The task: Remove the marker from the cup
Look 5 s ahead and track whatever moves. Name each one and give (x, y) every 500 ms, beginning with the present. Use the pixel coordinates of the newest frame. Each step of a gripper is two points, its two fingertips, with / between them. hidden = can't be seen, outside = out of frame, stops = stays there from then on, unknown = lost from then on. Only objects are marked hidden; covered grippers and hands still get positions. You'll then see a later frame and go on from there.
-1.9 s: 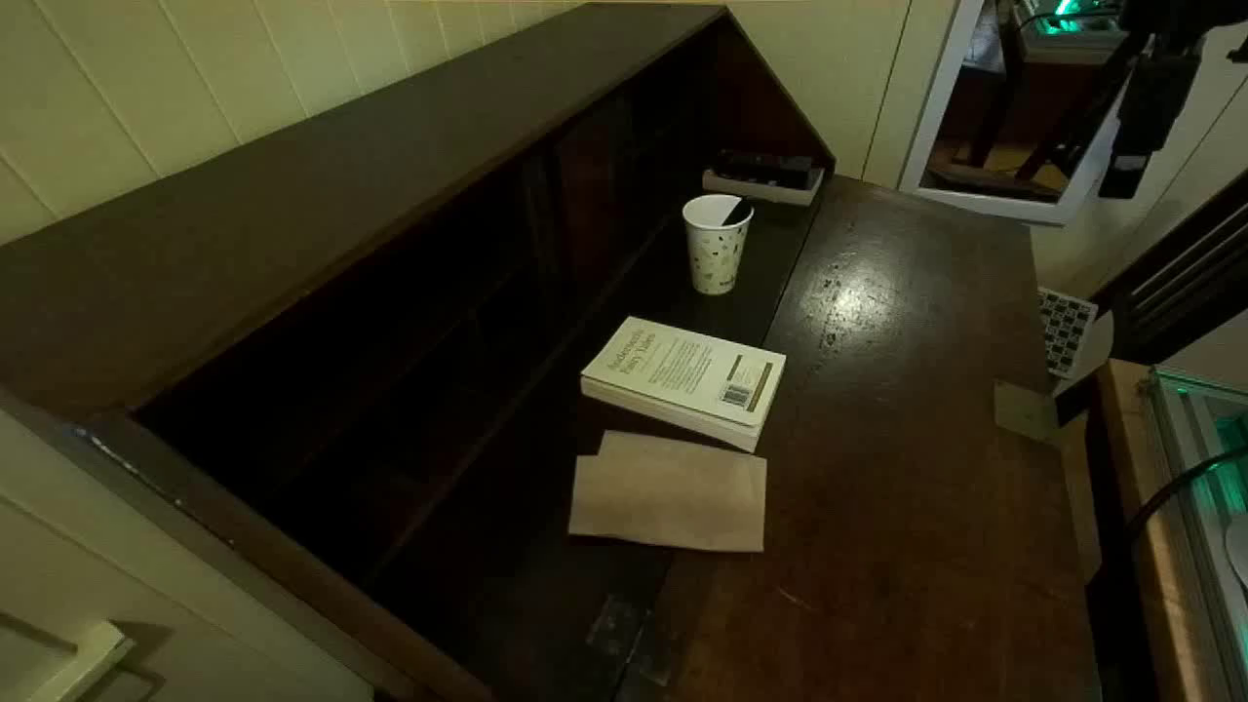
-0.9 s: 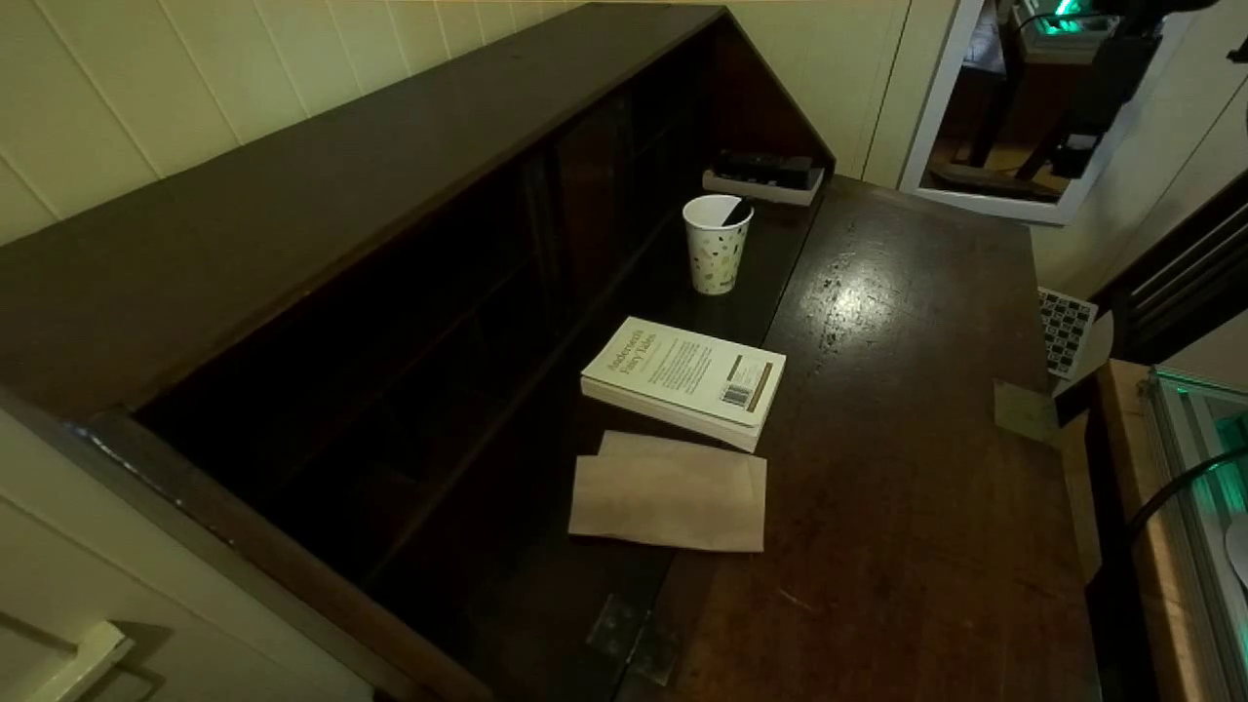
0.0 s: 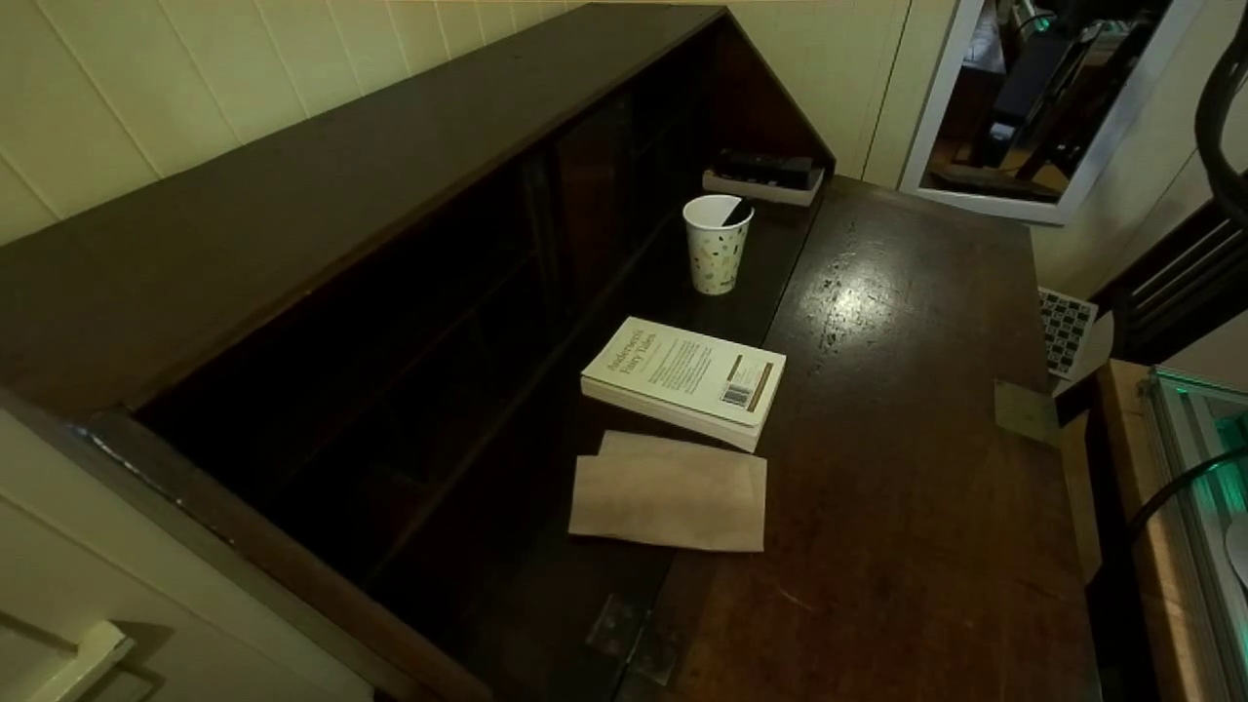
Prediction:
gripper: (1015, 143)/(987, 164) (1004, 135)/(975, 156) (955, 122)/(929, 140) (910, 102)/(888, 118) (855, 131)/(829, 148) (809, 159)/(779, 178) (788, 173)/(755, 192) (771, 182)/(737, 201) (759, 193)/(732, 209) (753, 204)/(735, 215) (748, 198)/(732, 208)

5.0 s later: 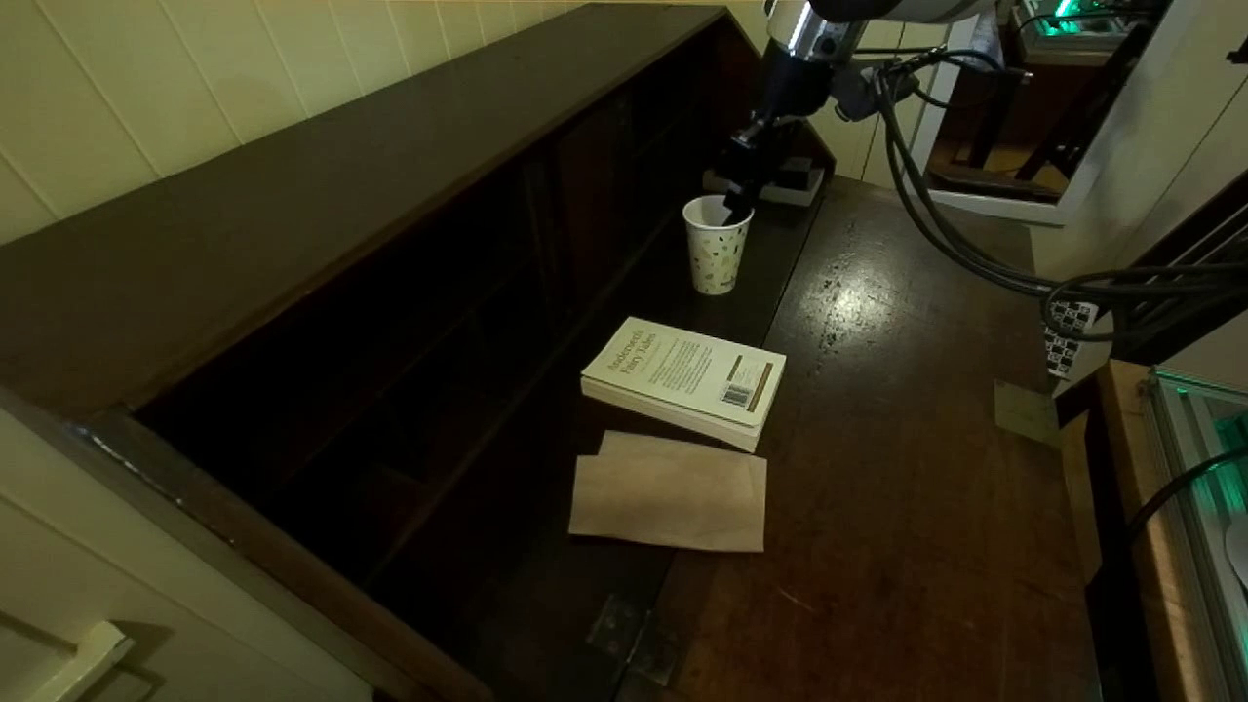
black and white marker: (721, 236) (721, 236) (720, 234) (717, 228) (715, 222) (712, 195) (730, 153) (754, 128) (775, 117) (769, 127) (761, 133)
gripper: (748, 198)/(732, 208) (748, 198)/(731, 208) (743, 205)/(732, 212) (741, 207)/(733, 212) (738, 192)/(729, 197) (739, 154)/(731, 158) (764, 110)/(756, 113) (806, 70)/(802, 74) (826, 66)/(825, 73) (801, 92)/(799, 101) (792, 102)/(790, 110)

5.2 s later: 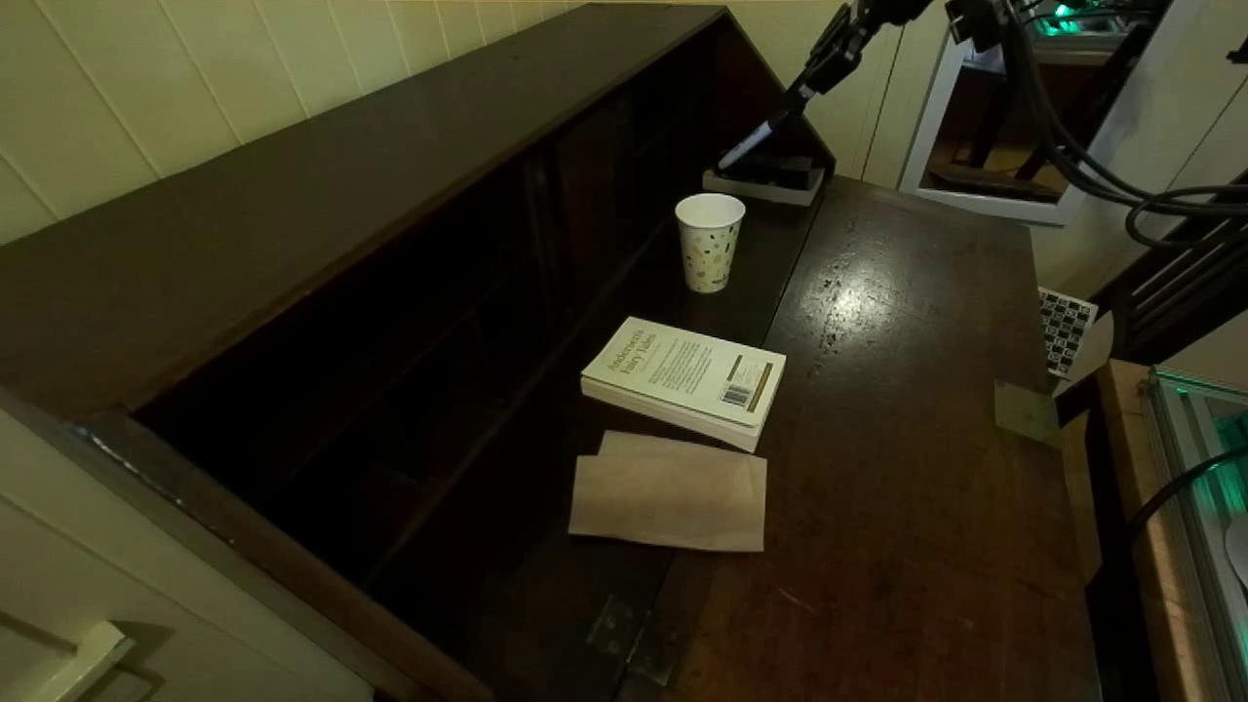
black and white marker: (761, 133) (759, 142) (749, 149) (729, 152) (711, 169) (701, 180) (693, 186) (684, 191) (674, 197) (664, 200) (655, 202)
gripper: (792, 101)/(790, 110) (791, 118)/(789, 126) (774, 120)/(772, 128) (757, 128)/(756, 136) (737, 146)/(736, 156) (721, 161)/(721, 171) (714, 168)/(714, 178) (702, 173)/(701, 183) (694, 183)/(693, 193) (686, 192)/(685, 201) (676, 195)/(674, 204)

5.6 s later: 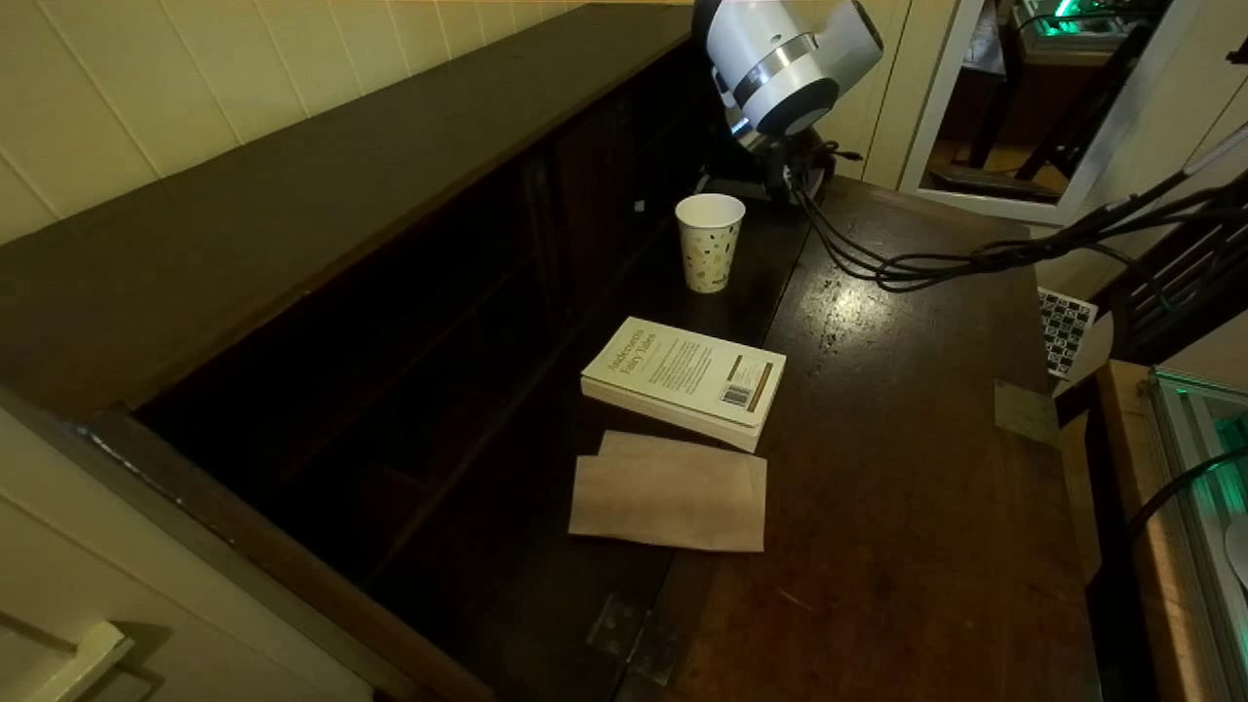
gripper: (665, 199)/(662, 208) (656, 204)/(653, 212) (651, 205)/(647, 213) (648, 205)/(645, 213) (648, 204)/(644, 211) (649, 202)/(644, 212) (643, 200)/(643, 201) (640, 183)/(638, 187) (643, 184)/(643, 185) (672, 183)/(672, 183) (708, 173)/(708, 173)

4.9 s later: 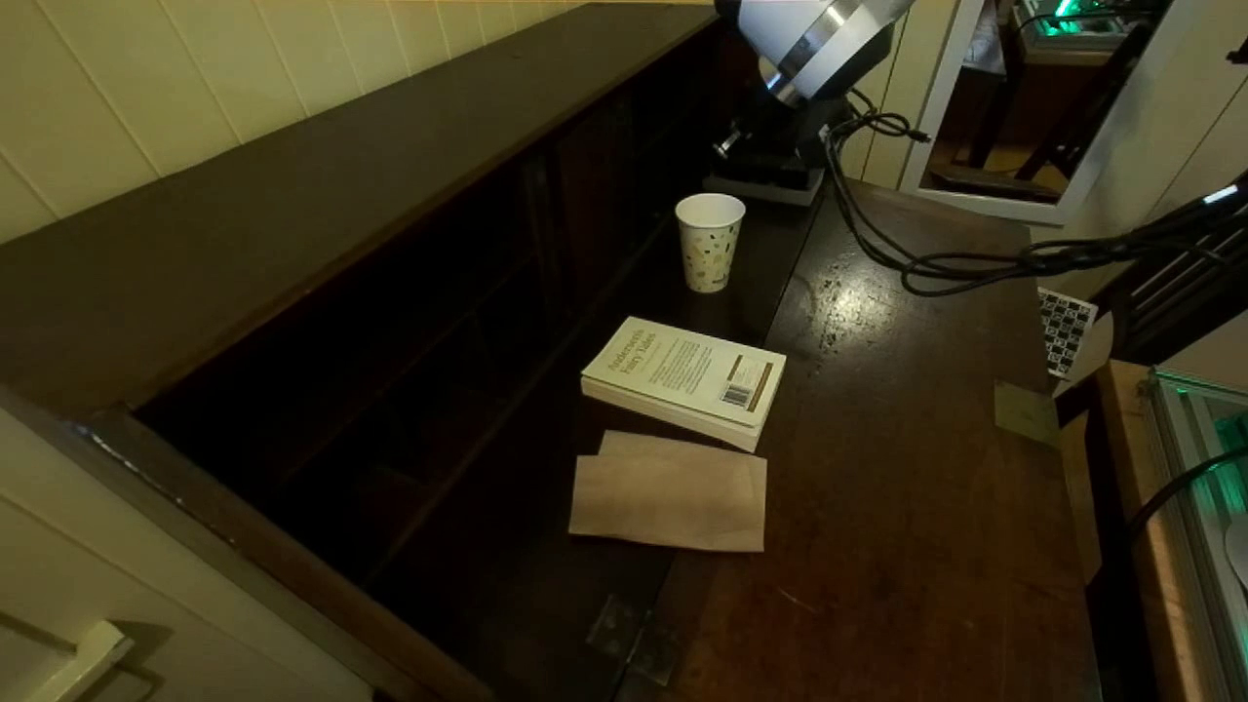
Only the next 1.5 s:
gripper: (703, 174)/(703, 174) (750, 156)/(750, 156) (779, 113)/(769, 124) (795, 95)/(772, 116)

